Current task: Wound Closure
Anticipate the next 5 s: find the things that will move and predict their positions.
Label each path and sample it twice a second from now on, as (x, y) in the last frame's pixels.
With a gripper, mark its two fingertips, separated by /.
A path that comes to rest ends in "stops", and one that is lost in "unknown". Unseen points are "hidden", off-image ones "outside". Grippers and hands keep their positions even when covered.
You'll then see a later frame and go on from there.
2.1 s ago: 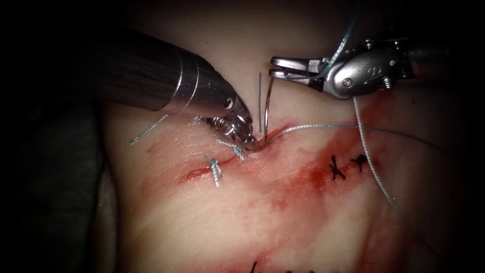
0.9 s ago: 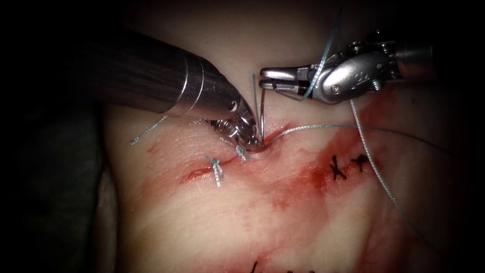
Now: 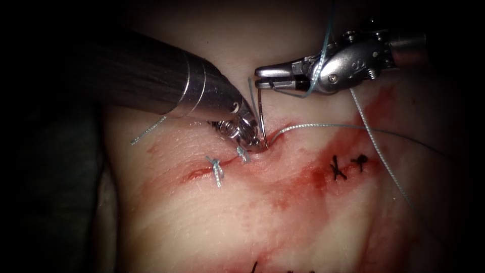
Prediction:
curved metal suture needle: (262, 115) (263, 115) (265, 116) (266, 117) (266, 116) (266, 116) (267, 119) (272, 127) (279, 136) stops
left gripper: (262, 149)/(260, 152) (262, 149)/(260, 152) (264, 151)/(262, 153) (265, 152)/(262, 154) (266, 153)/(264, 155) (266, 154)/(264, 156) (267, 154)/(264, 156) (268, 155)/(266, 157) (275, 155)/(272, 157) (272, 156)/(268, 170) (262, 156)/(254, 186)
right gripper: (255, 71)/(255, 84) (258, 73)/(258, 86) (260, 74)/(261, 87) (259, 75)/(261, 87) (258, 75)/(260, 86) (258, 71)/(260, 84) (257, 73)/(258, 85) (260, 80)/(261, 92) (266, 91)/(268, 102) stops

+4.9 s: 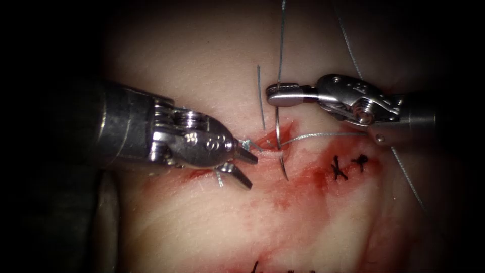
curved metal suture needle: (280, 132) (282, 138) (283, 139) (297, 143) (279, 117) (241, 72) (187, 33) (144, 21) hidden hidden hidden
light blue suture thread: (347, 117) (346, 115) (346, 114) (337, 100) (331, 98) (327, 104) (311, 121) (286, 135) (273, 146) (265, 152) (275, 163)
left gripper: (257, 161)/(251, 187) (282, 137)/(269, 183) (296, 152)/(280, 197) (305, 159)/(299, 176) (283, 118)/(281, 122) (240, 44)/(239, 46) outside outside outside outside outside
right gripper: (267, 90)/(268, 99) (267, 105)/(268, 111) (269, 105)/(270, 113) (272, 86)/(273, 114) (256, 97)/(256, 125) (227, 129)/(227, 144) (234, 220)/(235, 227) (279, 272)/(282, 272) outside outside outside

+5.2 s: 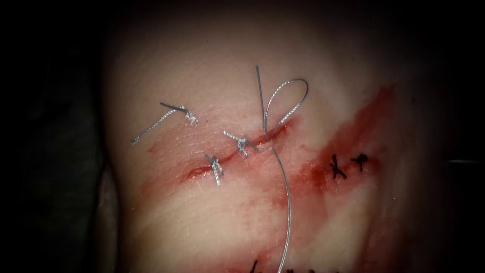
curved metal suture needle: hidden (177, 25) (183, 31) (188, 37) (194, 42) (197, 44) (193, 42) (212, 75) (239, 124) hidden (222, 256)
light blue suture thread: (279, 167) (243, 167) (243, 168) (243, 169) (243, 171) (254, 178) (277, 186) stops
left gripper: outside (205, 0)/(206, 0) (212, 8)/(213, 9) (219, 15)/(220, 19) (227, 23)/(227, 28) (230, 24)/(231, 30) (227, 23)/(227, 28) (242, 68)/(242, 74) (276, 191)/(270, 194) (328, 247)/(321, 249) (412, 206)/(412, 210)
right gripper: outside (358, 133)/(357, 138) (328, 143)/(327, 147) (298, 152)/(297, 157) (268, 162)/(268, 166) (336, 179)/(336, 184) outside outside (447, 133)/(448, 143) (427, 121)/(430, 139) outside

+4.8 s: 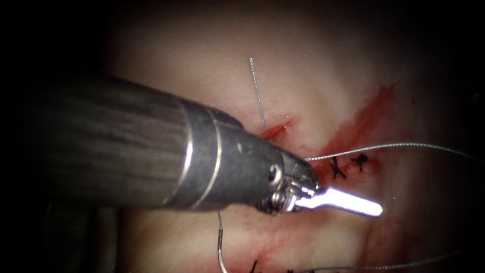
light blue suture thread: (277, 190) (277, 190) (277, 190) (277, 190) (277, 190) (277, 190) (277, 190) (277, 190) (271, 189) (258, 188) (252, 187)
left gripper: (381, 208)/(381, 212) (458, 202)/(459, 206) (477, 165)/(478, 169) (480, 154)/(480, 159) (472, 160)/(473, 165) (467, 156)/(469, 161) (454, 145)/(456, 150) (444, 141)/(445, 146) (386, 141)/(387, 146) (307, 150)/(307, 155) (279, 153)/(279, 159)
right gripper: outside outside outside outside outside outside outside outside (436, 135)/(444, 159) (389, 143)/(390, 173) (349, 151)/(346, 185)

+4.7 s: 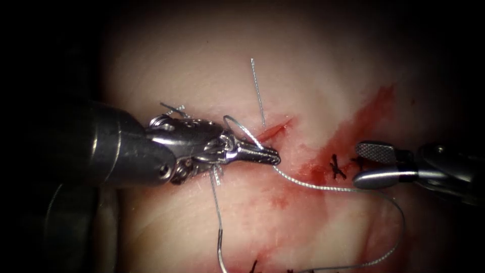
light blue suture thread: (252, 188) (251, 186) (250, 184) (249, 182) (249, 182) (249, 179) (249, 174) (247, 171) stops
left gripper: (279, 155)/(279, 162) (279, 152)/(279, 158) (279, 148)/(278, 154) (279, 144)/(278, 151) (278, 142)/(278, 150) (275, 131)/(278, 149) (265, 102)/(279, 157) (281, 117)/(293, 151) (283, 111)/(293, 146) (281, 96)/(288, 139) (297, 98)/(305, 128)
right gripper: (358, 149)/(354, 182) (344, 153)/(341, 187) (329, 157)/(327, 192) (315, 161)/(314, 197) (309, 159)/(308, 188) (300, 151)/(298, 159) (298, 138)/(296, 147) (288, 125)/(287, 134) (289, 116)/(288, 125) (295, 111)/(294, 120) (289, 111)/(288, 122)

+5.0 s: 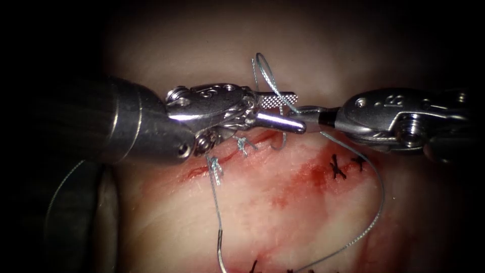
light blue suture thread: (247, 170) (238, 174) (229, 177) (225, 180) (226, 182) (228, 182) (232, 182) (235, 182) (235, 184) stops
left gripper: (297, 98)/(305, 128) (260, 129)/(264, 149) (224, 161)/(223, 170) (211, 168)/(209, 172) (215, 158)/(213, 162) (224, 152)/(222, 156) (240, 152)/(238, 156) (252, 162)/(249, 165) (267, 180)/(264, 184) (260, 174)/(257, 179) (246, 163)/(243, 167)
right gripper: (289, 111)/(288, 122) (299, 93)/(297, 102) (308, 74)/(306, 83) (295, 88)/(295, 97) (268, 125)/(270, 133) (241, 144)/(244, 153) (226, 135)/(229, 143) (224, 117)/(225, 124) (229, 107)/(227, 114) (231, 129)/(231, 136) (232, 158)/(234, 165)

